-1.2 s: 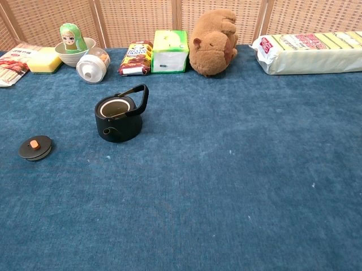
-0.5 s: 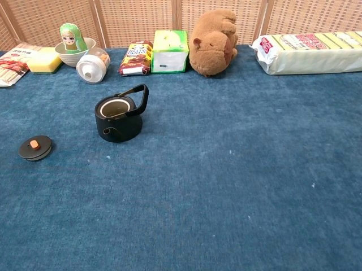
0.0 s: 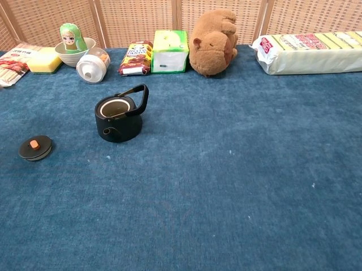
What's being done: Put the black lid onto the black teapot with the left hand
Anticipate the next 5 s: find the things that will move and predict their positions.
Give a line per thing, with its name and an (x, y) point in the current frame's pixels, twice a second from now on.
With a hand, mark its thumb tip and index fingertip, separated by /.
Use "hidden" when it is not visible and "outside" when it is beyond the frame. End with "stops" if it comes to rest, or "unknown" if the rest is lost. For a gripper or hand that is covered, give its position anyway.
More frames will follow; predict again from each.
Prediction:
black lid with orange knob: (36, 148) (36, 148) (36, 148) (37, 147) (37, 147) (32, 144) (35, 132) (51, 105) (94, 96) (108, 97) (109, 98)
left robot hand: outside (0, 152)/(37, 113) (12, 164)/(49, 128) (25, 160)/(58, 133) (25, 160)/(55, 138) (20, 156)/(50, 135) (24, 146)/(53, 122) (41, 118)/(69, 94) (84, 108)/(111, 88) (99, 108)/(123, 90) (101, 108)/(124, 90)

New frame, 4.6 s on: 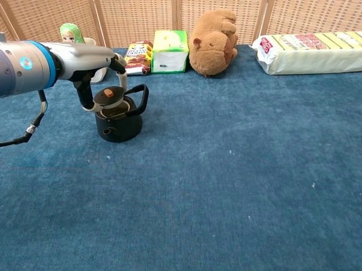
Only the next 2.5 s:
black lid with orange knob: (109, 97) (109, 98) (111, 101) (111, 100) (113, 104) (115, 107)
left robot hand: (101, 108)/(124, 90) (101, 108)/(124, 90) (102, 112)/(126, 94) (101, 111)/(126, 93) (96, 107)/(126, 67) (91, 104)/(127, 47)

